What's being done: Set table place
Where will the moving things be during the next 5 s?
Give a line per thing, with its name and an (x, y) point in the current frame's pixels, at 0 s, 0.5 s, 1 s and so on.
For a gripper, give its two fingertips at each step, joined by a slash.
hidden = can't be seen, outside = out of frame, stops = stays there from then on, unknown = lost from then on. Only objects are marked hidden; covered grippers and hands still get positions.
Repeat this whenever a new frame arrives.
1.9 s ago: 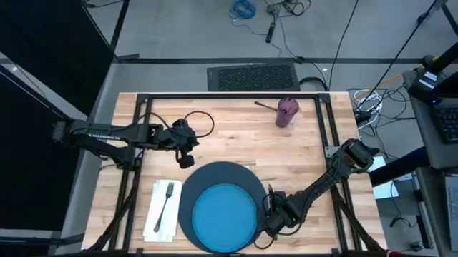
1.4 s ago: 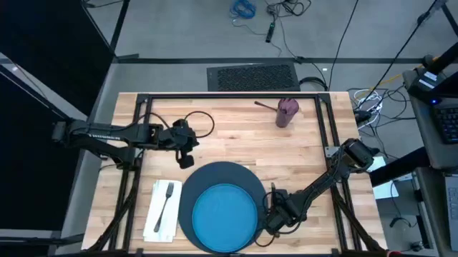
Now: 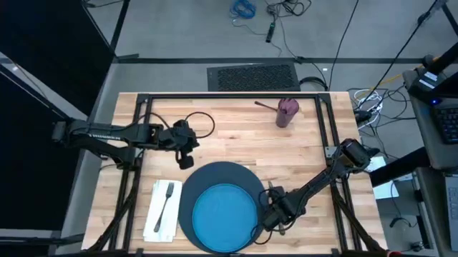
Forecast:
left gripper: (199, 146)/(199, 143) (198, 147)/(198, 145) (198, 149)/(198, 146) (197, 150)/(197, 147) (197, 150)/(197, 148) (197, 151)/(197, 148) (197, 151)/(197, 148) (197, 149)/(197, 146) (206, 146)/(206, 143) (215, 147)/(215, 145) (212, 148)/(212, 146)
right gripper: (274, 211)/(278, 210) (274, 211)/(278, 210) (274, 211)/(278, 210) (274, 211)/(278, 210) (273, 211)/(279, 210) (272, 211)/(280, 210) (270, 209)/(279, 207) (263, 192)/(272, 190) (261, 168)/(269, 169) (266, 124)/(276, 123) (276, 111)/(286, 113)

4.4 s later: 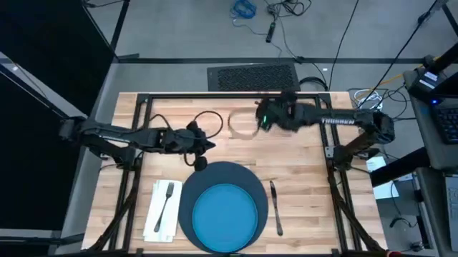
purple cup: (286, 113) (286, 113) (286, 113) (286, 113) (274, 113) (246, 123) (226, 132) (223, 135) stops
left gripper: (215, 146)/(215, 144) (212, 148)/(212, 146) (211, 148)/(211, 146) (210, 148)/(210, 146) (212, 148)/(212, 146) (204, 136)/(204, 134) (196, 128)/(196, 126) (194, 130)/(194, 128) (195, 130)/(195, 128) (193, 140)/(193, 137) (192, 141)/(198, 131)
right gripper: (263, 127)/(274, 126) (276, 111)/(286, 112) (276, 112)/(287, 114) (279, 114)/(287, 117) (270, 115)/(277, 119) (245, 125)/(251, 127) (226, 135)/(232, 135) (221, 138)/(228, 138) (217, 133)/(228, 133) (238, 104)/(249, 106) (257, 90)/(267, 93)

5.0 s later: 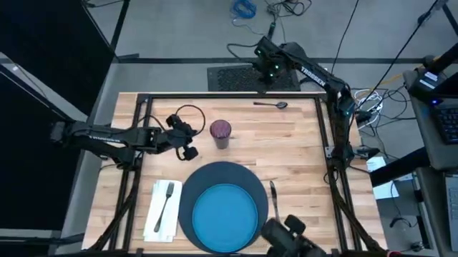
left gripper: (192, 141)/(198, 131) (193, 141)/(198, 131) (195, 141)/(201, 132) (196, 121)/(201, 113) (200, 118)/(207, 110) (208, 121)/(217, 116) (210, 121)/(219, 117) (205, 121)/(213, 116) (211, 131)/(220, 124) (213, 135)/(223, 128) (214, 136)/(223, 129)
right gripper: (257, 90)/(267, 93) (259, 97)/(269, 101) (260, 102)/(271, 107) (262, 103)/(272, 108) (265, 102)/(274, 108) (266, 101)/(276, 108) stops

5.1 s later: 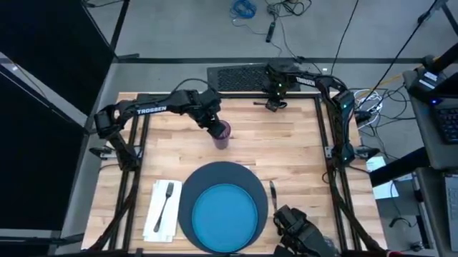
metal spoon: (272, 105) (272, 104) (271, 108) (273, 122) (280, 154) (296, 196) (300, 208) (299, 208) (297, 206) (295, 206) (293, 207)
right gripper: (270, 103)/(274, 108) (272, 103)/(273, 106) (273, 107)/(274, 110) (276, 120)/(277, 124) (288, 152)/(290, 155) (299, 194)/(301, 197) (300, 205)/(303, 208) (298, 205)/(301, 206) (296, 203)/(299, 203) (294, 203)/(297, 204) (292, 204)/(296, 205)

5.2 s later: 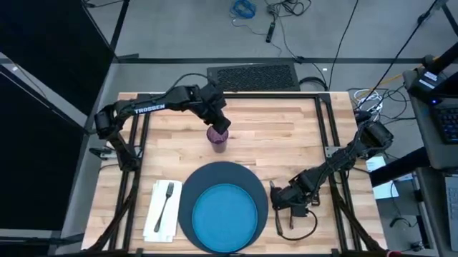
left gripper: (218, 133)/(228, 126) (218, 133)/(228, 126) (218, 134)/(227, 127) (217, 137)/(227, 131) (217, 141)/(225, 136) (217, 141)/(225, 136) (217, 141)/(225, 136) (217, 141)/(225, 136) (216, 141)/(225, 136) (216, 142)/(225, 136) (206, 139)/(215, 132)
right gripper: (291, 204)/(295, 205) (290, 204)/(293, 204) (288, 204)/(292, 204) (288, 204)/(292, 204) (287, 205)/(293, 205) (286, 207)/(293, 206) (286, 207)/(293, 206) (287, 208)/(294, 207) (288, 208)/(296, 208) (288, 208)/(297, 207) (279, 195)/(288, 193)

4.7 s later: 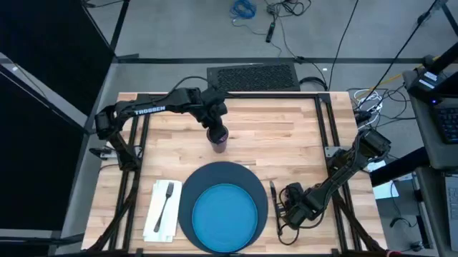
purple cup: (218, 138) (218, 138) (218, 138) (218, 138) (218, 138) (218, 138) (220, 138) (235, 138) (261, 145) (274, 155) (272, 157)
left gripper: (216, 142)/(225, 136) (200, 136)/(208, 128) (184, 130)/(190, 121) (172, 126)/(177, 115) (178, 127)/(180, 119) (184, 129)/(183, 122) stops
right gripper: (287, 208)/(297, 207) (274, 186)/(282, 183) (260, 164)/(267, 160) (247, 144)/(253, 140) (236, 138)/(243, 138) (224, 132)/(233, 135) (222, 132)/(229, 136) (236, 135)/(240, 138) (262, 143)/(266, 146) (275, 153)/(279, 156) (272, 155)/(276, 157)

